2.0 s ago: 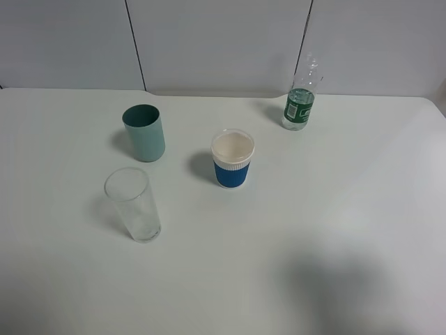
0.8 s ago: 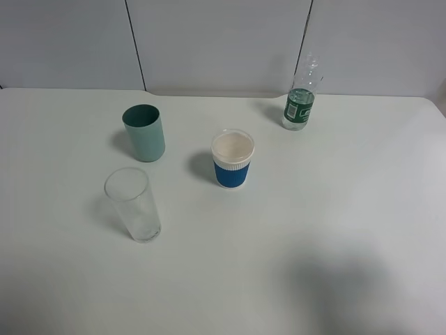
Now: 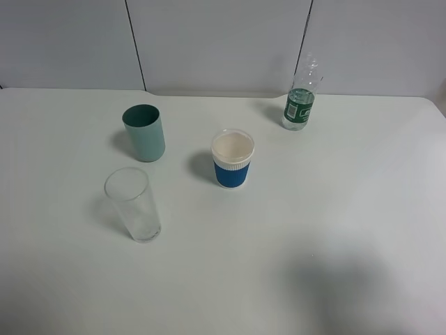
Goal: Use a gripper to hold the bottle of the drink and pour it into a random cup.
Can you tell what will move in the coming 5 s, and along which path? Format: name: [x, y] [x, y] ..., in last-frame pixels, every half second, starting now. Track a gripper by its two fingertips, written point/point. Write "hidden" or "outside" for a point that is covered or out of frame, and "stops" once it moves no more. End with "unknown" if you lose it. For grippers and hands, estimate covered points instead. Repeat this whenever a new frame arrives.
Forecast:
black robot gripper: outside outside outside [408, 150]/[409, 138] [374, 156]/[375, 145] [361, 154]/[361, 141] [348, 153]/[347, 137] [335, 152]/[334, 133] [315, 151]/[309, 132] [308, 131]/[303, 113] [300, 117]/[302, 99]

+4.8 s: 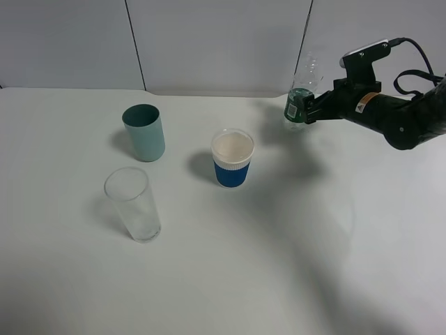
clear plastic bottle with green label: [301, 96] [301, 96] [301, 96] [300, 96] [301, 92] [288, 70] [262, 57] [232, 51] [201, 47] [175, 60] [157, 77]
black robot gripper: [306, 119]/[302, 100] [292, 114]/[302, 99] [281, 109]/[302, 98] [285, 109]/[303, 99] [285, 105]/[304, 94] [273, 85]/[291, 74] [246, 77]/[265, 66] [217, 74]/[236, 58] [187, 69]/[208, 50] [167, 83]/[188, 58] [159, 101]/[171, 67]

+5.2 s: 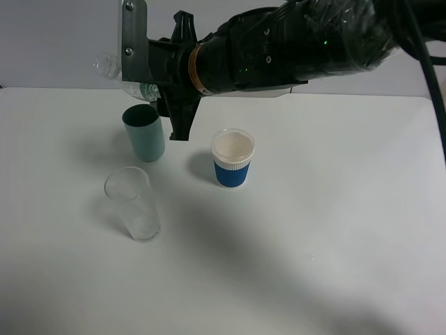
clear plastic bottle with green label: [151, 82] [151, 82] [150, 82] [148, 84] [145, 86] [142, 88] [142, 90] [135, 92] [133, 94] [135, 96] [139, 97]
black robot gripper: [157, 107]/[164, 68] [160, 105]/[157, 61] [162, 105]/[153, 59] [161, 105]/[146, 59] [160, 104]/[139, 61] [160, 104]/[133, 64] [162, 102]/[130, 67] [156, 101]/[121, 71] [155, 100]/[117, 74] [157, 100]/[118, 76] [160, 100]/[121, 77]

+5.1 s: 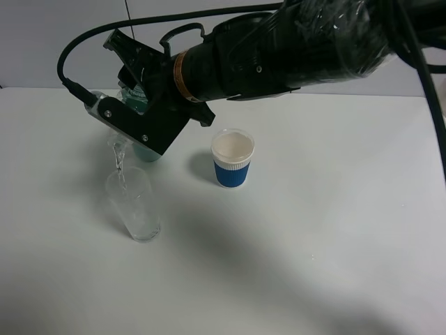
clear plastic bottle with green label: [139, 97] [139, 97] [139, 98] [139, 99] [139, 99] [138, 100] [136, 100] [133, 101] [131, 103] stops
black robot gripper: [161, 100]/[122, 77] [161, 100]/[122, 78] [161, 100]/[121, 78] [161, 100]/[121, 79] [161, 100]/[121, 80] [160, 100]/[120, 81] [158, 101]/[118, 82] [156, 101]/[114, 84] [153, 102]/[111, 86] [151, 104]/[108, 88] [151, 103]/[108, 90]

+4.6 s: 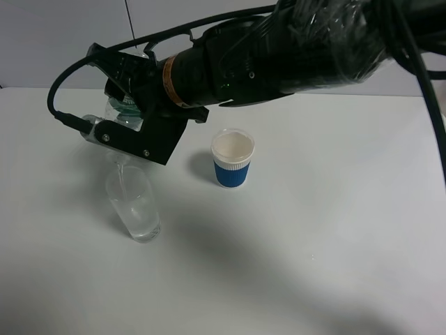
clear plastic bottle with green label: [128, 105] [130, 105] [130, 105] [128, 106] [122, 109] [123, 106] [122, 106] [121, 106] [122, 105] [119, 105] [115, 107]
black robot gripper: [150, 104]/[107, 89] [151, 103]/[109, 91] [151, 103]/[109, 91] [149, 103]/[107, 92] [144, 105]/[100, 95] [144, 101]/[101, 92] [143, 100]/[99, 94] [142, 99]/[97, 97] [142, 98]/[97, 98] [140, 96]/[96, 99] [137, 97]/[91, 100]

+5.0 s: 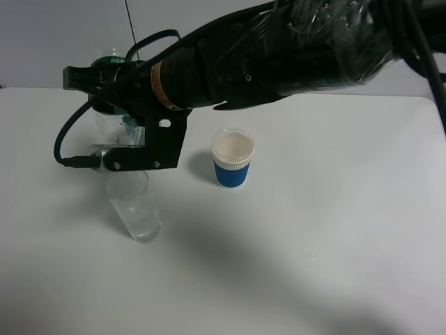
clear plastic bottle with green label: [115, 107] [136, 73] [158, 38] [179, 4] [241, 11] [278, 43] [309, 73] [310, 94] [300, 118] [297, 124] [296, 126]
black robot gripper: [137, 97]/[91, 100] [146, 72]/[125, 69] [156, 47]/[158, 38] [165, 22]/[192, 7] [222, 15]/[252, 7] [258, 55]/[286, 44] [289, 94]/[314, 80] [291, 113]/[315, 99] [284, 136]/[306, 123] [282, 142]/[303, 129] [281, 143]/[302, 130]

